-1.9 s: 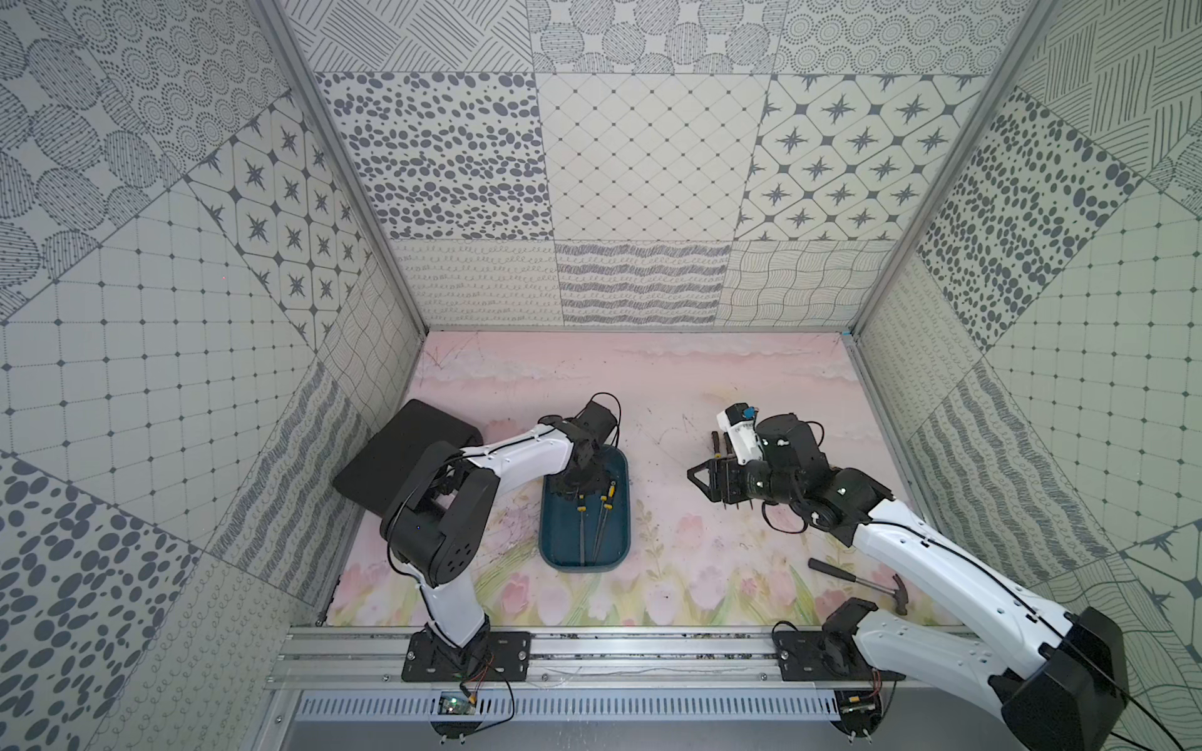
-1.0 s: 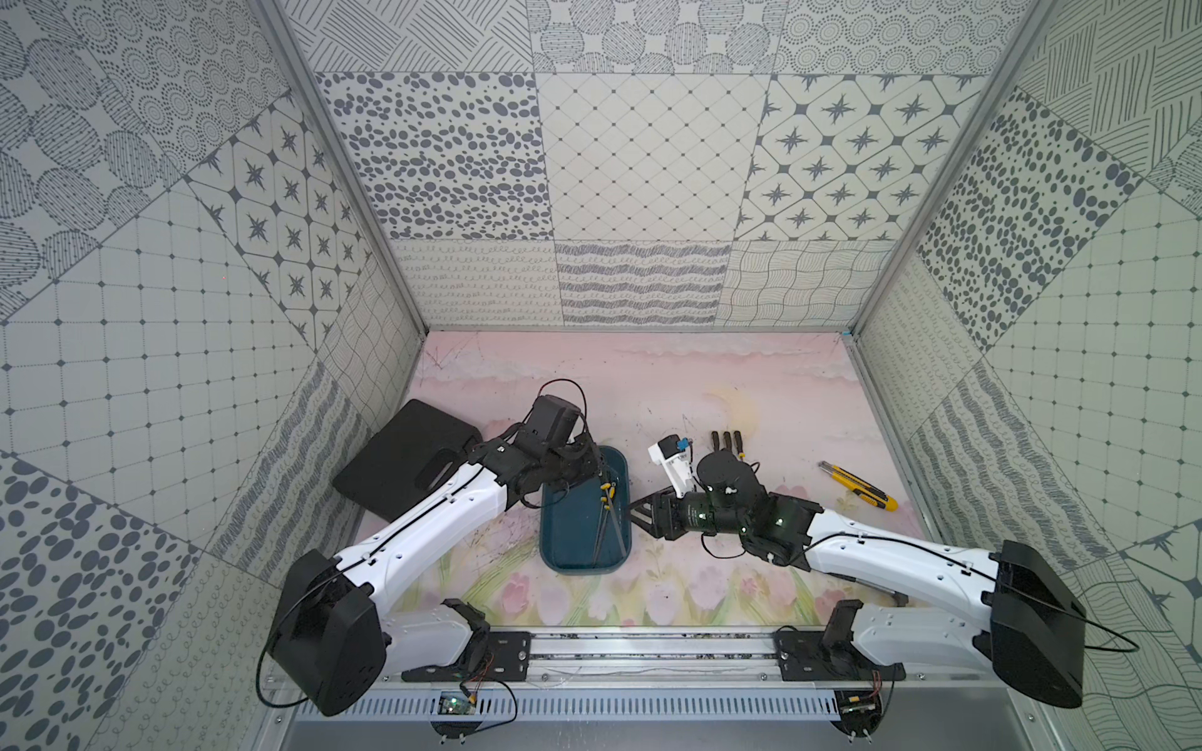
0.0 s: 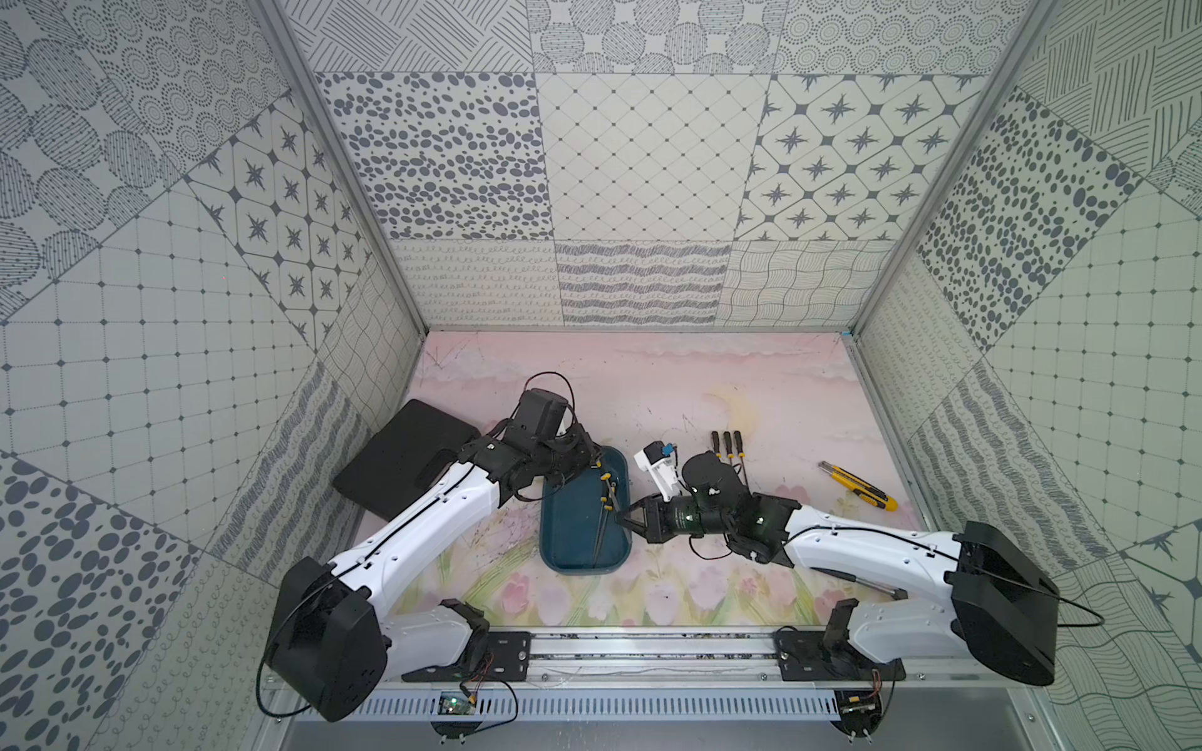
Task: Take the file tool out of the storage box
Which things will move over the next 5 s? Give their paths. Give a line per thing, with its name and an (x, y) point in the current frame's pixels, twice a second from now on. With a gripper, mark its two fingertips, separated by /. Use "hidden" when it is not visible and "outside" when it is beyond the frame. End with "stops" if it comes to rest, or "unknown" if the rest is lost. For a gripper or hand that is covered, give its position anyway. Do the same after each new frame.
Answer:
black and yellow file: (614, 496) (615, 494) (616, 494) (616, 494) (618, 494) (629, 483) (693, 467) (704, 467) stops
left gripper: (603, 458)/(597, 464) (605, 457)/(600, 463) (607, 456)/(601, 462) (607, 456)/(601, 462) (607, 456)/(601, 462) (625, 421)/(610, 445) (624, 434)/(607, 456) (614, 454)/(601, 475) (613, 465)/(598, 484) stops
right gripper: (614, 516)/(629, 531) (614, 515)/(629, 530) (614, 514)/(628, 528) (616, 511)/(626, 522) (621, 511)/(625, 517) (633, 498)/(639, 505) (689, 479)/(697, 481) (701, 479)/(708, 479) stops

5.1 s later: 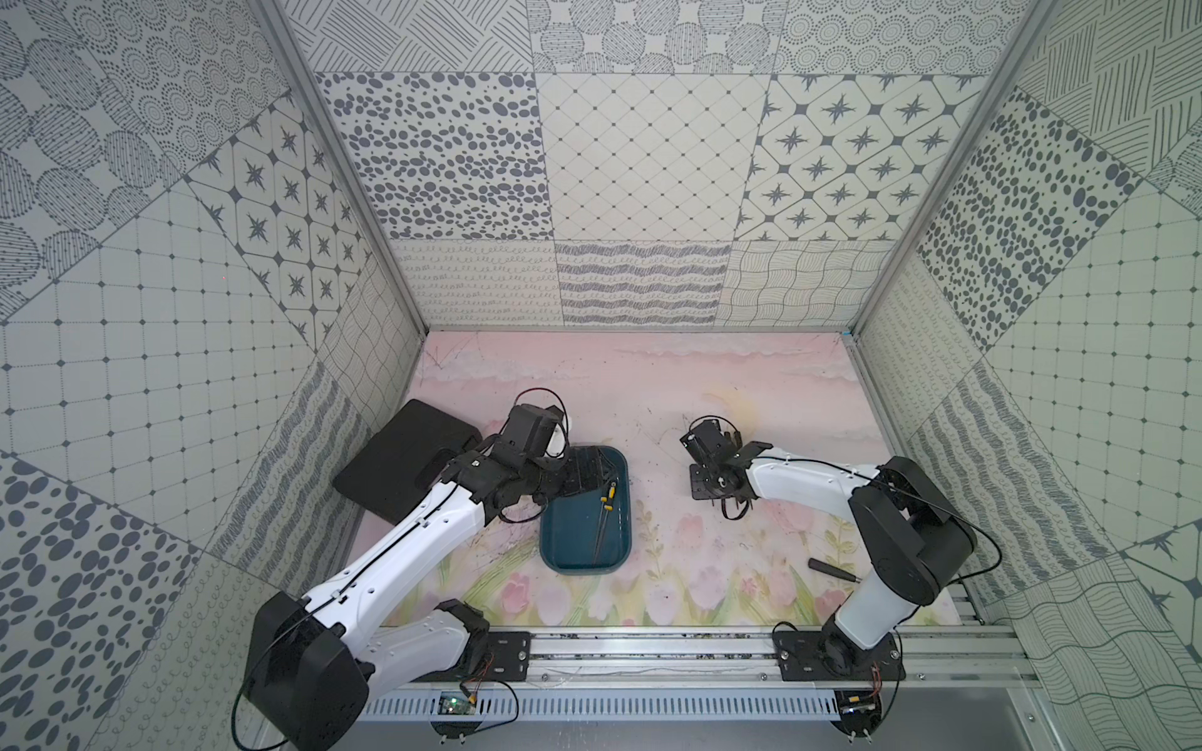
black and yellow file: (605, 513) (605, 513) (605, 513) (605, 513) (605, 513) (605, 513) (602, 514) (594, 518) (608, 490) (618, 473) (618, 470)
left gripper: (610, 471)/(595, 490) (610, 471)/(595, 490) (610, 471)/(595, 490) (610, 472)/(594, 489) (610, 476)/(589, 487) (611, 482)/(594, 488) (609, 487)/(597, 489) (599, 488)/(592, 488) (608, 447)/(603, 452) (618, 422)/(612, 432) (618, 418)/(612, 429)
right gripper: (704, 483)/(712, 483) (704, 483)/(712, 483) (702, 483)/(714, 483) (694, 481)/(709, 487) (674, 478)/(689, 500) (672, 480)/(688, 507) (673, 485)/(692, 513) (670, 492)/(693, 520) (646, 505)/(678, 528) (625, 498)/(644, 516) (622, 498)/(641, 515)

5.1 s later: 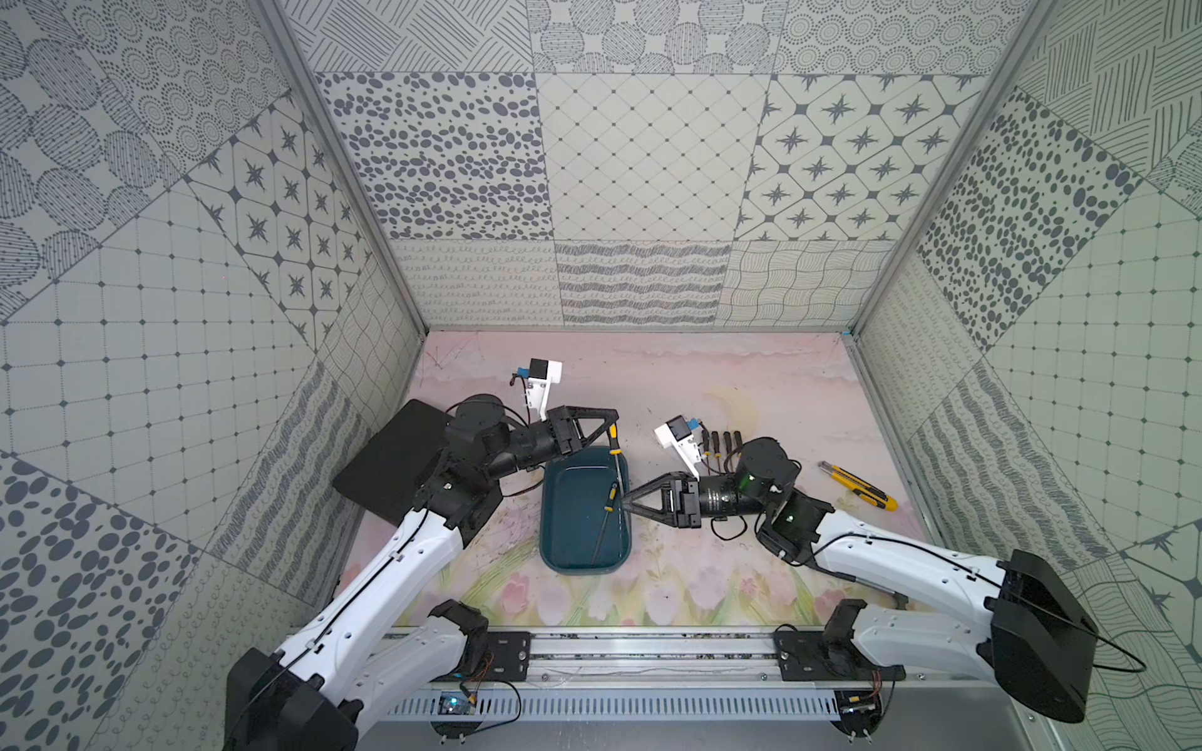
black and yellow file: (618, 469) (620, 464) (637, 456) (677, 470) (694, 471) stops
left gripper: (618, 417)/(612, 428) (617, 410)/(610, 424) (612, 404)/(600, 423) (600, 444)/(587, 464) (601, 470)/(587, 489) (608, 480)/(593, 498) (611, 481)/(596, 499) (612, 481)/(597, 499) (612, 481)/(597, 500) stops
right gripper: (622, 498)/(640, 514) (620, 495)/(632, 504) (638, 484)/(644, 491) (674, 486)/(681, 487) (691, 485)/(698, 485) (693, 486)/(701, 486) (693, 484)/(701, 484) (692, 484)/(702, 484) (689, 481)/(705, 481) (687, 471)/(705, 475) (687, 454)/(699, 475)

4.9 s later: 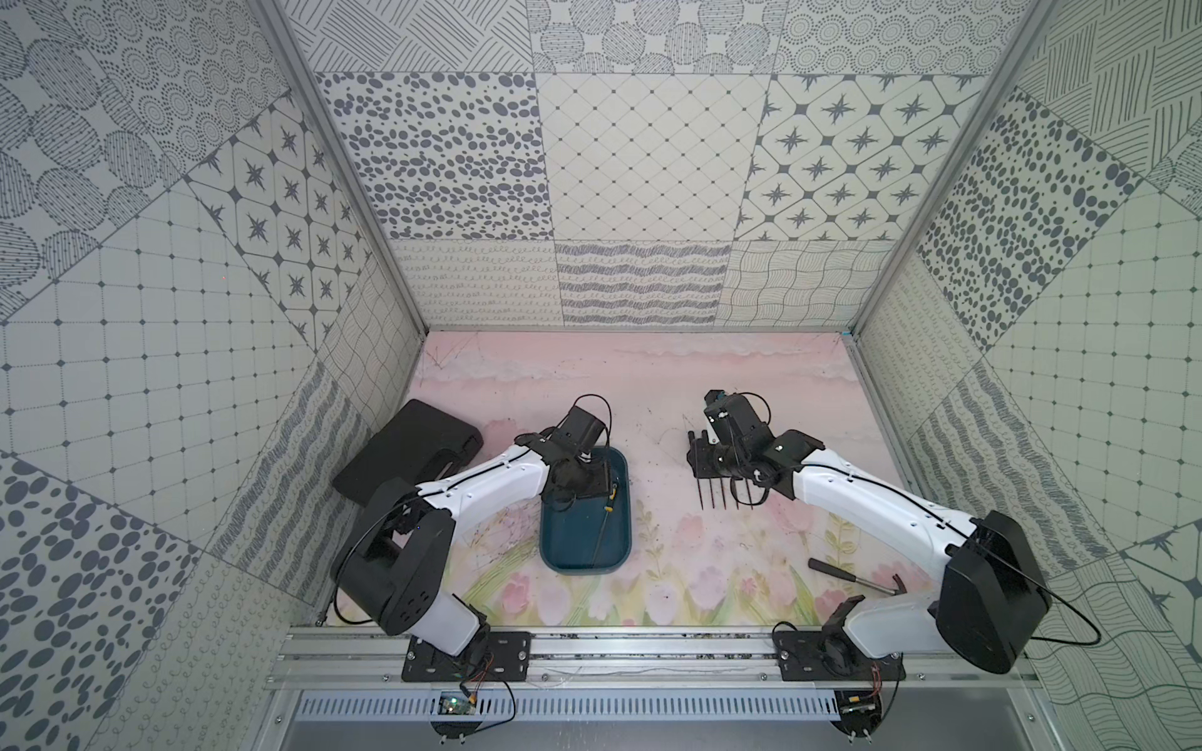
black and yellow file: (605, 513) (607, 517) (607, 522) (604, 524) (605, 514) (611, 501) (612, 498) (613, 492) (616, 484) (654, 464) (678, 469)
left gripper: (616, 488)/(595, 496) (617, 495)/(599, 499) (615, 500)/(602, 501) (610, 498)/(602, 498) (607, 479)/(600, 480) (605, 461)/(597, 465) (605, 457)/(598, 462) (607, 446)/(599, 457) (612, 424)/(599, 449) (603, 419)/(588, 449) (592, 456)/(579, 486)
right gripper: (687, 452)/(699, 473) (687, 460)/(701, 481) (688, 466)/(703, 488) (686, 472)/(703, 494) (663, 487)/(683, 509) (628, 507)/(647, 527) (615, 509)/(629, 522) (613, 505)/(620, 513) (614, 496)/(622, 503) (650, 483)/(657, 484) (676, 483)/(684, 483)

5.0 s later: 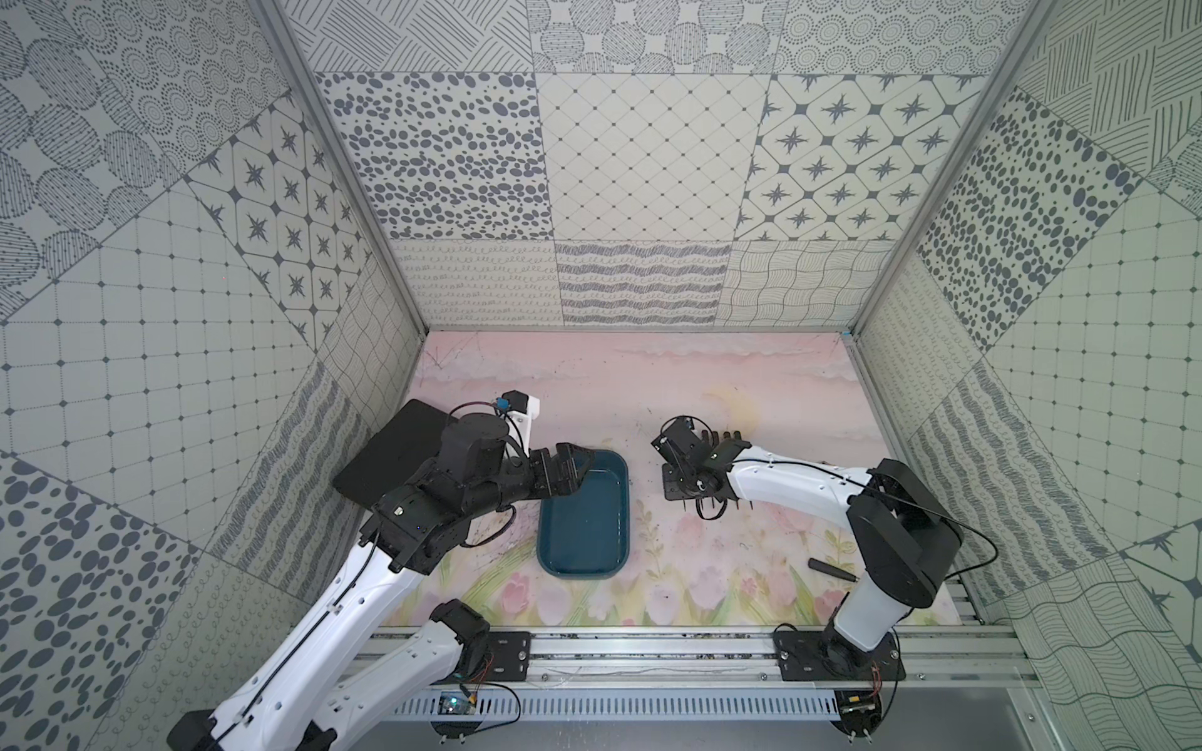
left gripper: (592, 456)/(579, 486) (598, 462)/(584, 490) (599, 464)/(586, 492) (601, 466)/(586, 492) (601, 466)/(586, 492) (599, 466)/(586, 492) (592, 461)/(581, 489) (577, 445)/(573, 475) (550, 436)/(552, 467) (537, 442)/(541, 472) (533, 452)/(536, 483)
right gripper: (676, 483)/(684, 483) (682, 486)/(689, 486) (682, 484)/(689, 484) (681, 484)/(690, 484) (679, 483)/(693, 483) (675, 478)/(692, 478) (679, 441)/(687, 463) (757, 404)/(755, 434) (774, 419)/(770, 449) (773, 425)/(770, 458) (769, 429)/(767, 462)

